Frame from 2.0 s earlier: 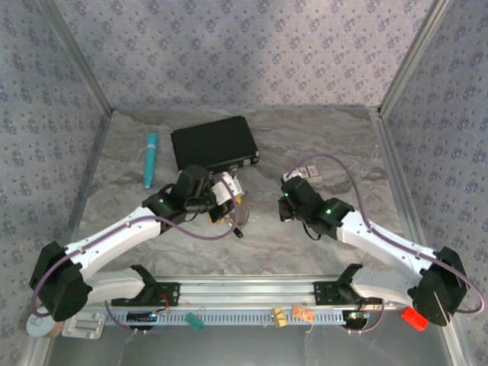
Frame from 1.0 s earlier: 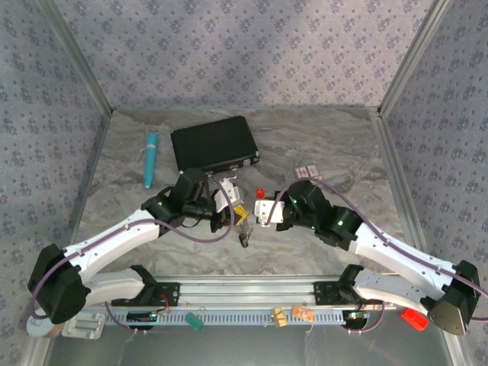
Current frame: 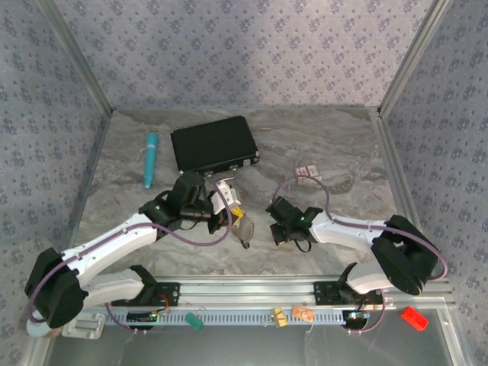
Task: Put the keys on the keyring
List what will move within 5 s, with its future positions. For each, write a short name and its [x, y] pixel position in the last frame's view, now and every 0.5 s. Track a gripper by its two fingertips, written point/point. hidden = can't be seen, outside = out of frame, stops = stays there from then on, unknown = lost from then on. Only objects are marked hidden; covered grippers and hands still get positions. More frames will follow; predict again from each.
key with red tag: hidden [282, 239] [283, 239] [283, 239] [283, 239] [283, 240] [278, 237] [269, 231] [261, 225] [253, 218] [248, 216]
robot's right gripper: [281, 231]/[281, 231] [274, 230]/[279, 228] [277, 232]/[282, 230] [278, 231]/[283, 229] [278, 231]/[282, 230] [280, 231]/[282, 230] [281, 231]/[281, 231] [276, 213]/[276, 213] [268, 215]/[268, 215] [258, 211]/[258, 211] [249, 215]/[249, 215]

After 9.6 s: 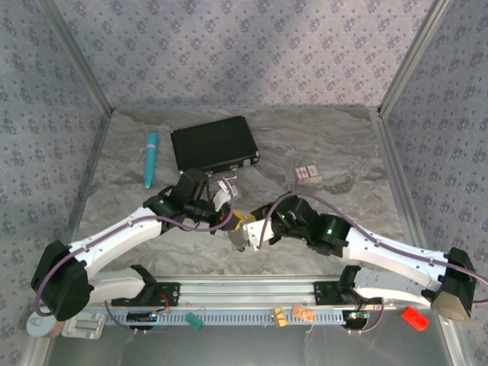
robot's left gripper: [244, 222]/[244, 222] [245, 220]/[245, 220] [244, 219]/[244, 219] [244, 219]/[244, 219] [244, 220]/[244, 220] [244, 221]/[244, 221] [244, 220]/[244, 220] [243, 217]/[243, 217] [241, 211]/[241, 211] [239, 212]/[239, 212] [241, 218]/[241, 218]
robot's right gripper: [249, 217]/[249, 217] [250, 217]/[250, 217] [249, 215]/[249, 214] [248, 214]/[248, 214] [249, 217]/[249, 217] [248, 218]/[248, 218] [248, 222]/[248, 222] [247, 221]/[247, 220] [249, 226]/[248, 219] [259, 211]/[262, 201] [245, 222]/[246, 214]

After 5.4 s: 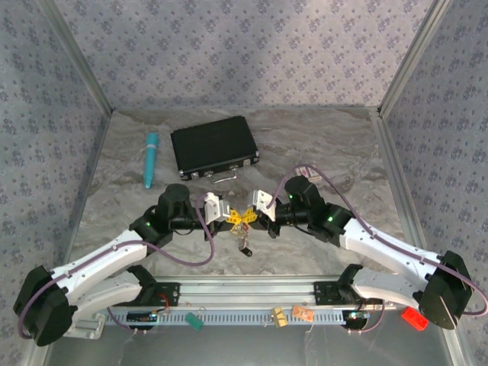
robot's right gripper: [243, 220]/[243, 219] [247, 219]/[247, 219] [245, 221]/[245, 221] [243, 219]/[243, 218] [248, 221]/[249, 211] [247, 218]/[247, 216] [246, 219]/[246, 217] [246, 223]/[246, 214] [244, 219]/[244, 219] stops

